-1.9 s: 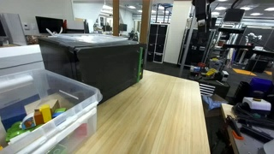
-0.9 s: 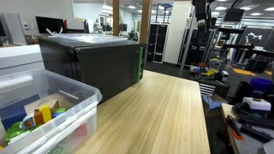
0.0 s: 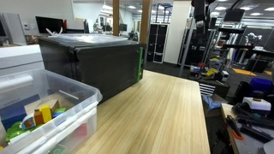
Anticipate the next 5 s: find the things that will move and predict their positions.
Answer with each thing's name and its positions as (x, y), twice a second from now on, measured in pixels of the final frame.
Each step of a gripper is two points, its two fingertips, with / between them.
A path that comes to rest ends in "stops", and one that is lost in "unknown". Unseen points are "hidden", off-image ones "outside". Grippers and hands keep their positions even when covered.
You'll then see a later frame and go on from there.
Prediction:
black robot gripper: (199, 44)/(203, 41) (182, 43)/(191, 46) (160, 47)/(172, 53) (151, 48)/(162, 53) (141, 48)/(151, 53) (138, 49)/(145, 51) (141, 52)/(146, 53) (143, 56)/(146, 54) (141, 55)/(144, 54) (139, 55)/(142, 54) (139, 55)/(141, 54)

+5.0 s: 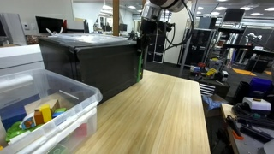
black microwave door with green handle: (110, 71) (112, 71) (122, 77) (130, 78) (137, 80) (137, 80) (137, 80) (137, 80) (137, 80) (142, 82) (149, 85)
black robot gripper: (139, 55)/(141, 54) (141, 56)/(143, 55) (157, 61)/(159, 59) (170, 56)/(172, 55) (184, 52)/(185, 50) (172, 40)/(174, 39) (156, 45)/(158, 44) (148, 52)/(151, 52) (148, 61)/(152, 61) (156, 66)/(160, 65) (169, 69)/(173, 68)

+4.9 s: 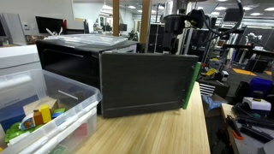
black microwave door with green handle: (148, 84) (152, 87) (158, 92) (163, 97) (166, 100) stops
black robot gripper: (166, 68)/(170, 67) (178, 71)/(180, 69) (191, 77)/(190, 73) (205, 80)/(200, 76) (214, 77)/(206, 74) (202, 72)/(198, 69) (181, 72)/(187, 72) (165, 74)/(175, 76) (151, 72)/(162, 76) (149, 70)/(160, 75) (146, 69)/(157, 74)

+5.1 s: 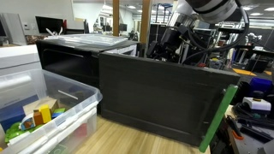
black robot gripper: (146, 69)/(157, 74) (140, 68)/(151, 74) (135, 68)/(144, 75) (129, 68)/(138, 75) (127, 70)/(135, 76) (125, 72)/(133, 78) (120, 73)/(126, 81) (114, 74)/(120, 82) (110, 75)/(115, 83) (108, 75)/(113, 83) (107, 76)/(112, 84)

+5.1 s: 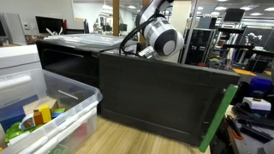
black robot gripper: (107, 76)/(111, 84) (106, 78)/(110, 85) (106, 80)/(108, 83) (107, 81)/(108, 82) (109, 80)/(110, 81) (112, 79)/(113, 80) (118, 77)/(119, 78) (125, 74)/(126, 75) (130, 70)/(131, 71) (133, 66)/(134, 68) (137, 60)/(138, 61)

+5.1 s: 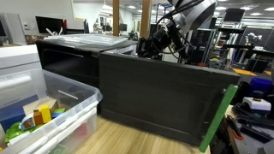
green snack bag: hidden (132, 61) (133, 52) (136, 39) (134, 23) (129, 10) (111, 12) (103, 21) (100, 23) (97, 24) (94, 28)
black robot gripper: (137, 59)/(139, 60) (142, 48)/(144, 49) (146, 34)/(148, 35) (149, 18)/(151, 20) outside outside outside (118, 3)/(119, 5) (114, 7)/(115, 9) (110, 10)/(111, 12) (108, 16)/(109, 18)

